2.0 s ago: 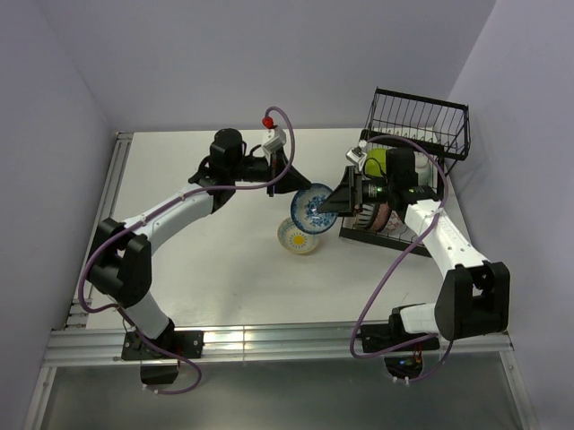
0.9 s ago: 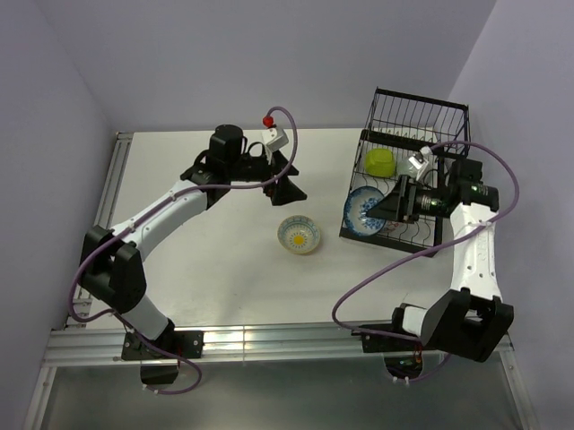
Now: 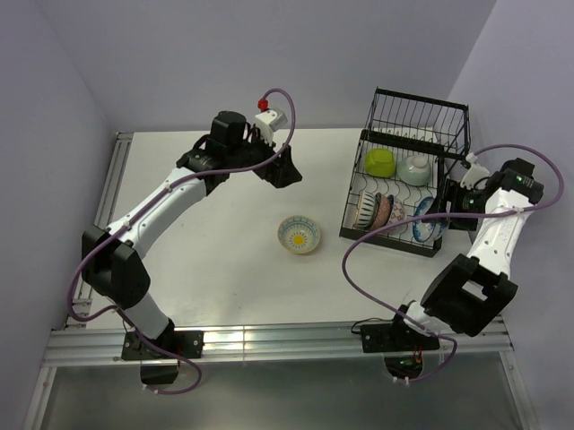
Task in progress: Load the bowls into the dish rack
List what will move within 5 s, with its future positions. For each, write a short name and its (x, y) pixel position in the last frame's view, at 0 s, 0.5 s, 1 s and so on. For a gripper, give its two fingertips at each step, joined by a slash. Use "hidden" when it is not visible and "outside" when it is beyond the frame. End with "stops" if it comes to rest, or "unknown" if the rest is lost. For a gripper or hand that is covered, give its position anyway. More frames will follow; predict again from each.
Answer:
blue and white floral bowl: (430, 219) (428, 220) (416, 219) (412, 219) (411, 219) (406, 218) stops
yellow bowl with teal sun pattern: (299, 235) (299, 235) (299, 235) (299, 235) (299, 235) (299, 235) (299, 235) (299, 235) (299, 235) (298, 232) (299, 223)
robot's left gripper: (282, 161)/(301, 177) (278, 163)/(298, 178) (277, 165)/(297, 179) (276, 169)/(296, 183) (276, 168)/(296, 183) (276, 170)/(296, 185) (268, 175)/(288, 192) (272, 183)/(289, 198) (281, 216)/(293, 227) (289, 229)/(292, 232) (291, 215)/(291, 215)
robot's right gripper: (423, 220)/(443, 225) (420, 220)/(440, 227) (409, 217)/(429, 222) (403, 218)/(422, 223) (402, 218)/(421, 223) (398, 217)/(424, 225) (406, 209)/(433, 215) (412, 199)/(442, 201) (397, 211)/(421, 215) (398, 207)/(423, 210) (371, 202)/(392, 201)

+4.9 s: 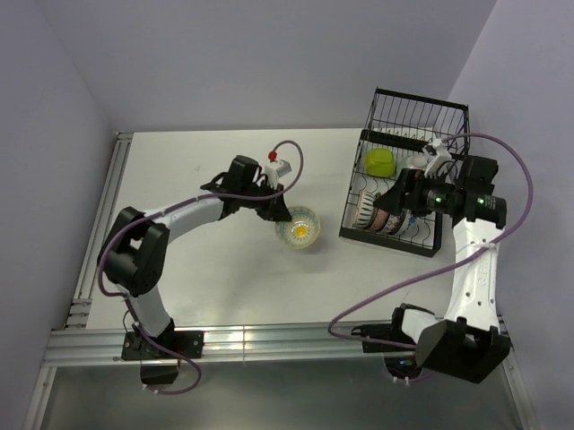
yellow bowl with teal sun pattern: (298, 227) (305, 193) (308, 184) (309, 182) (309, 180) (309, 181) (311, 184) (350, 189) (410, 197) (448, 222) (439, 230)
robot's left gripper: (291, 218)/(291, 218) (300, 185)/(300, 186) (303, 179)/(303, 179) (304, 178)/(304, 178) (305, 177)/(305, 177) (305, 177)/(305, 177) (304, 177)/(308, 178) (296, 183)/(306, 185) (290, 184)/(304, 191) (288, 186)/(301, 194) (284, 186)/(298, 193)
robot's right gripper: (375, 202)/(396, 202) (348, 190)/(364, 195) (333, 173)/(346, 186) (317, 179)/(331, 190) (315, 175)/(324, 184) (314, 176)/(322, 186) (316, 179)/(324, 187) (352, 185)/(362, 191) (410, 196)/(426, 201) (442, 217)/(462, 224) (432, 224)/(450, 232)

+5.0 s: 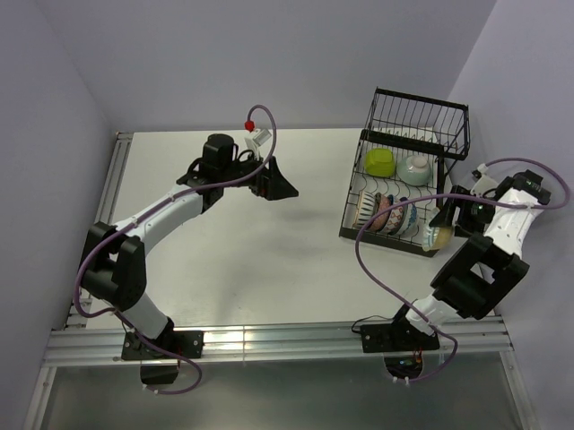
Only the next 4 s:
yellow bowl with teal sun pattern: (438, 230) (430, 226) (425, 225) (420, 223) stops
robot's left gripper: (284, 185)/(298, 193) (282, 185)/(296, 192) (282, 185)/(295, 192) (281, 185)/(295, 192) (281, 185)/(295, 192) (281, 185)/(295, 192) (267, 182)/(283, 186) (227, 180)/(250, 181) (206, 193)/(232, 197)
robot's right gripper: (431, 224)/(449, 233) (422, 219)/(440, 227) (417, 219)/(435, 227) (414, 217)/(432, 225) (414, 217)/(433, 226) (414, 214)/(438, 224) (411, 198)/(437, 205) (342, 205)/(368, 197) (305, 214)/(329, 200)

